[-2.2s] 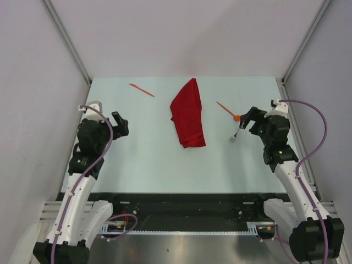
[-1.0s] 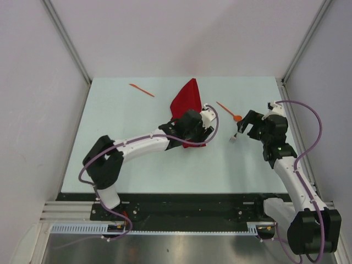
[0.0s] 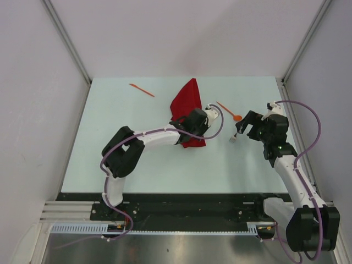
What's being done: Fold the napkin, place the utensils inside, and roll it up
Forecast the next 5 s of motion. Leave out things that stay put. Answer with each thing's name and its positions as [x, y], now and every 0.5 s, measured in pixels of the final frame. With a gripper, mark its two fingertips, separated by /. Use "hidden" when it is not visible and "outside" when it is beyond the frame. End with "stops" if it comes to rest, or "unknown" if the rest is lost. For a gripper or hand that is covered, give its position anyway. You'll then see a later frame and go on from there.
red cloth napkin: [188, 114] [185, 110] [173, 114] [163, 122] [156, 128] [159, 126] [165, 122] [166, 123] [164, 126] stops
robot's left gripper: [200, 130]/[202, 132] [163, 104]/[163, 104] [128, 124]/[128, 124] [123, 130]/[123, 130] [123, 132]/[123, 132] [121, 132]/[121, 132] [108, 132]/[108, 132] [112, 132]/[112, 132] [114, 133]/[114, 133] stops
robot's right gripper: [237, 124]/[253, 129] [223, 128]/[238, 132] [191, 135]/[205, 135] [176, 141]/[188, 141] [168, 135]/[178, 135] [174, 134]/[174, 134] [204, 94]/[204, 94] [204, 106]/[216, 104] [184, 140]/[192, 138] [180, 145]/[187, 143] [178, 143]/[184, 141]

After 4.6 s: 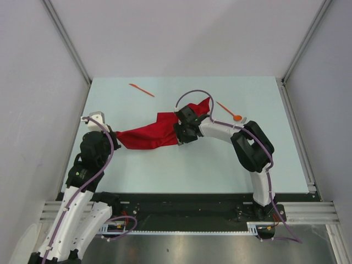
red cloth napkin: [164, 128] [164, 128] [165, 129] [167, 131] [168, 120] [172, 107] [178, 124] [173, 108] [168, 108] [171, 137] [165, 138]
robot's left gripper: [114, 133]/[114, 133] [115, 133]/[115, 133] [116, 132]/[116, 132] [118, 130]/[118, 130] [120, 112]/[120, 112] [84, 84]/[84, 84] [116, 75]/[116, 75] [109, 83]/[109, 83] [80, 95]/[80, 95] [103, 85]/[103, 85] [117, 102]/[117, 102]
robot's right gripper: [179, 144]/[186, 142] [179, 143]/[184, 141] [181, 143]/[182, 143] [187, 137]/[187, 137] [213, 102]/[213, 102] [256, 74]/[256, 74] [236, 66]/[236, 66] [237, 68]/[237, 68] [246, 75]/[246, 75] [218, 69]/[218, 69] [198, 92]/[198, 92]

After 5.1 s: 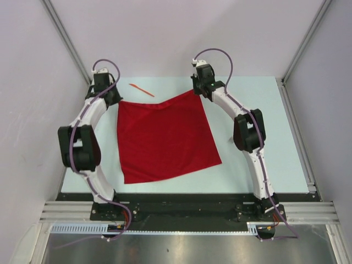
red cloth napkin: [164, 138] [163, 137] [163, 137] [163, 137] [163, 137] [163, 137] [165, 137] [171, 137] [171, 137] [166, 135] [161, 132]
robot's left gripper: [118, 99]/[118, 99] [115, 108]/[129, 103] [117, 112]/[132, 105] [133, 120]/[150, 118] [119, 123]/[137, 122] [118, 125]/[137, 124] stops
robot's right gripper: [196, 89]/[196, 89] [191, 89]/[203, 87] [196, 107]/[211, 106] [214, 144]/[225, 145] [216, 156]/[224, 157] [217, 160]/[223, 161] [219, 160]/[219, 160] [229, 159]/[229, 159] [230, 142]/[230, 142] [177, 126]/[177, 126] [147, 121]/[147, 121]

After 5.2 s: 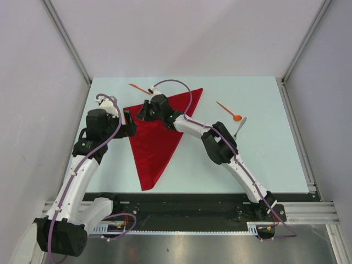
silver fork: [238, 130] [238, 130] [238, 130] [238, 130] [238, 130] [238, 130] [238, 130] [238, 130] [239, 131] [238, 133] [226, 141]
robot's right gripper: [137, 117]/[137, 117] [131, 114]/[131, 114] [129, 111]/[129, 111] [130, 111]/[130, 111] [126, 109]/[131, 110] [139, 108]/[146, 109] [212, 90]/[220, 93] [235, 129]/[242, 132] [236, 131]/[241, 133] [239, 133]/[239, 133] [228, 143]/[228, 143]

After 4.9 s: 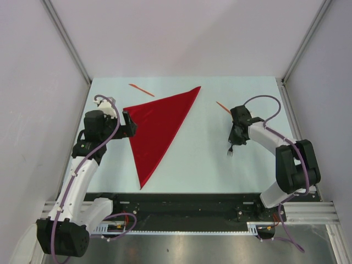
silver fork: [233, 142] [184, 135] [161, 132] [159, 130] stops
orange spoon: [230, 112] [230, 112] [230, 112] [230, 112] [230, 112] [230, 112] [230, 112] [230, 112] [230, 112] [220, 121] [177, 133]
robot's right gripper: [232, 143]/[232, 143] [184, 135]/[184, 135] [161, 131]/[161, 131] [158, 129]/[158, 129] [153, 128]/[158, 130] [171, 118]/[180, 119] [213, 113]/[221, 110] [227, 110]/[235, 105] [228, 113]/[231, 111] [223, 120]/[223, 120] [170, 135]/[170, 135]

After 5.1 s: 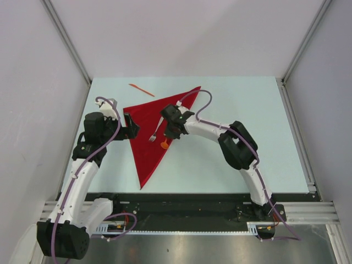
robot's left gripper: [121, 127]/[138, 127] [121, 127]/[138, 127] [121, 127]/[138, 127] [120, 127]/[138, 126] [124, 106]/[139, 99] [139, 86]/[148, 80] [151, 90]/[158, 82] [147, 94]/[154, 85] [135, 98]/[142, 88] [140, 80]/[151, 78] [138, 84]/[148, 87]
robot's right gripper: [168, 136]/[168, 136] [165, 135]/[165, 135] [163, 134]/[163, 134] [161, 131]/[166, 134] [193, 108]/[199, 112] [209, 110]/[214, 113] [206, 118]/[211, 121] [205, 119]/[210, 122] [205, 121]/[210, 124] [204, 122]/[209, 125] [203, 127]/[208, 129]

